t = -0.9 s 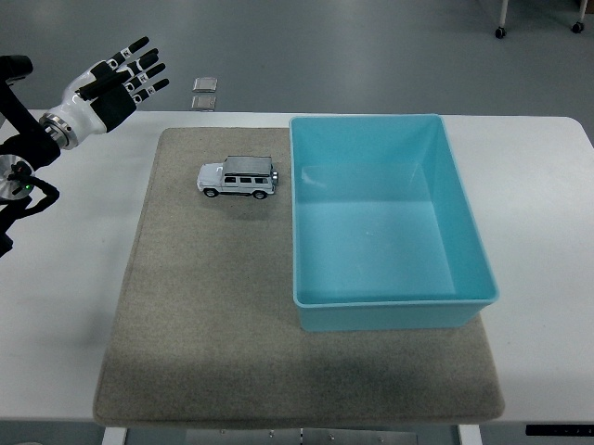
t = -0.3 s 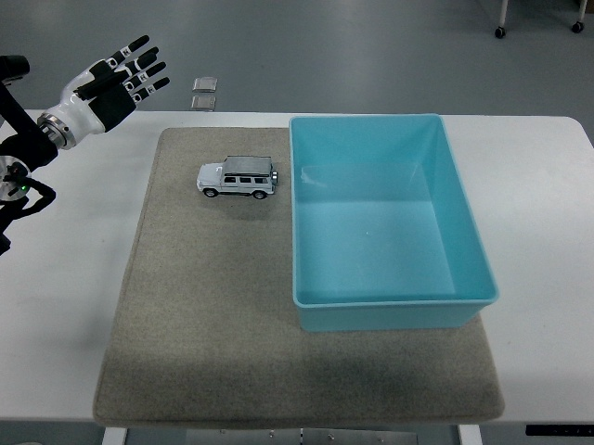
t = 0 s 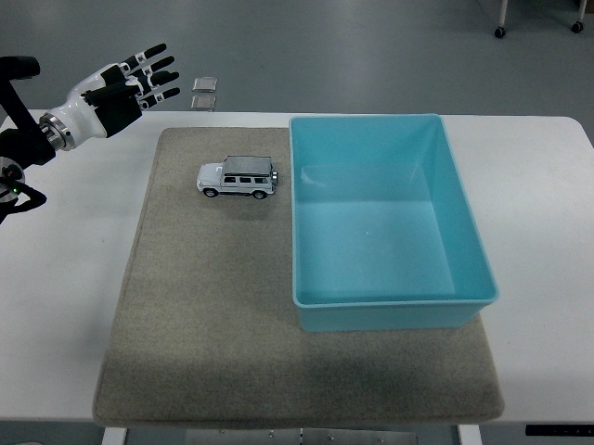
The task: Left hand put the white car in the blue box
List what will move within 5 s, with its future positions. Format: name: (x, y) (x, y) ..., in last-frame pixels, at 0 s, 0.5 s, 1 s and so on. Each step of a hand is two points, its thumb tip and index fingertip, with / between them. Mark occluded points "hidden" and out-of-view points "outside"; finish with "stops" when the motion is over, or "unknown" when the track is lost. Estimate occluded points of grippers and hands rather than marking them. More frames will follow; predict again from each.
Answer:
white toy car: (238, 177) (238, 177) (238, 177) (238, 177) (238, 177) (239, 178) (210, 129) (270, 67) (354, 131) (378, 193) (391, 219)
black and white robot hand: (138, 89)/(165, 46) (207, 168)/(225, 101) (228, 197)/(252, 133) (236, 206)/(264, 143) (240, 199)/(260, 154) (242, 194)/(257, 158) (212, 146)/(228, 107) (271, 85)/(291, 38) (348, 148)/(376, 108) (372, 208)/(402, 174) (372, 190)/(413, 121)

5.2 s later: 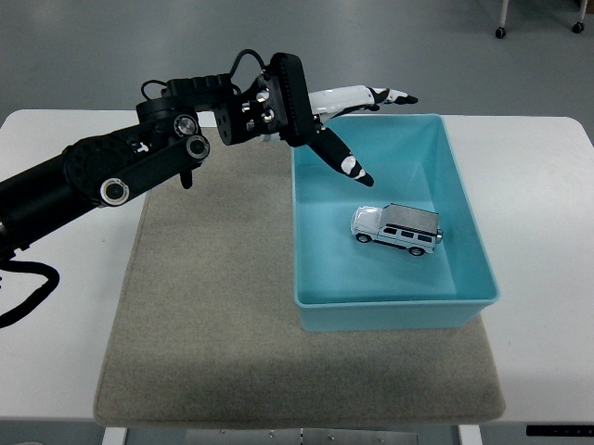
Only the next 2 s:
black and white robot hand: (372, 184)/(417, 100) (255, 50)/(248, 3) (132, 48)/(162, 17) (128, 61)/(160, 34) (128, 69)/(162, 42)

